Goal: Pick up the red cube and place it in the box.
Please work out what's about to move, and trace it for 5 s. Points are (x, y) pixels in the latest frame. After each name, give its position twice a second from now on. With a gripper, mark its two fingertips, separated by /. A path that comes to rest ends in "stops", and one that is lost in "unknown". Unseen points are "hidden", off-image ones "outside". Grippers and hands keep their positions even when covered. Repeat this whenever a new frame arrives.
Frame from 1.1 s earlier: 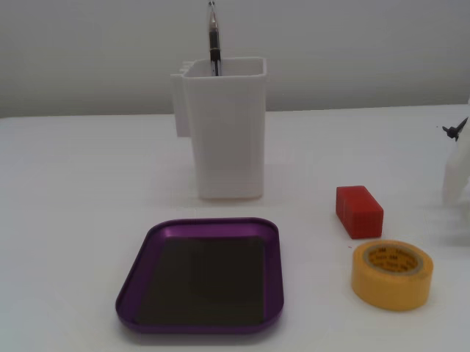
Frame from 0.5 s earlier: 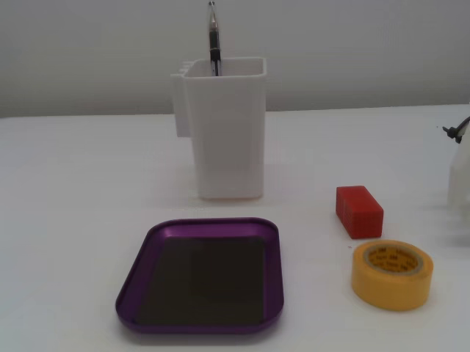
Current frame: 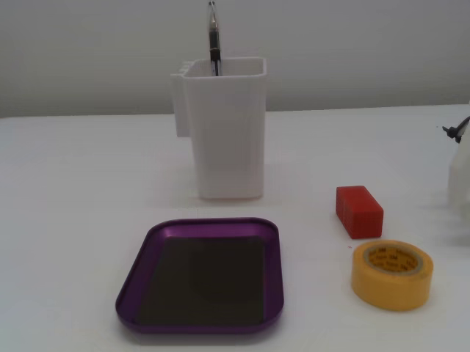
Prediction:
red block: (359, 212) (359, 212) (359, 212) (359, 212) (361, 211) (368, 209) (375, 207) (340, 182) (278, 142) (249, 153) (265, 225)
white robot gripper: (453, 208)/(468, 219) (414, 174)/(425, 186) (368, 128)/(410, 156) (322, 135)/(393, 149) (324, 190)/(393, 191) (337, 204)/(397, 202) (351, 217)/(400, 213) (317, 198)/(363, 197) (252, 156)/(298, 164) (222, 165)/(269, 178) (238, 236)/(285, 246)

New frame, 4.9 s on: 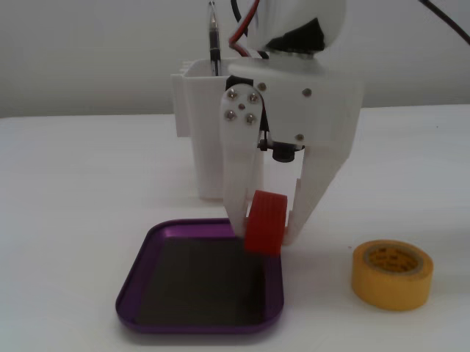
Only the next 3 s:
red block: (266, 223) (261, 231) (253, 232) (243, 227) (234, 241) (228, 256) (228, 256)
white robot gripper: (239, 235)/(286, 244) (235, 244)/(282, 253) (227, 244)/(274, 253) (216, 238)/(263, 249) (203, 231)/(256, 243) (194, 226)/(253, 238) outside

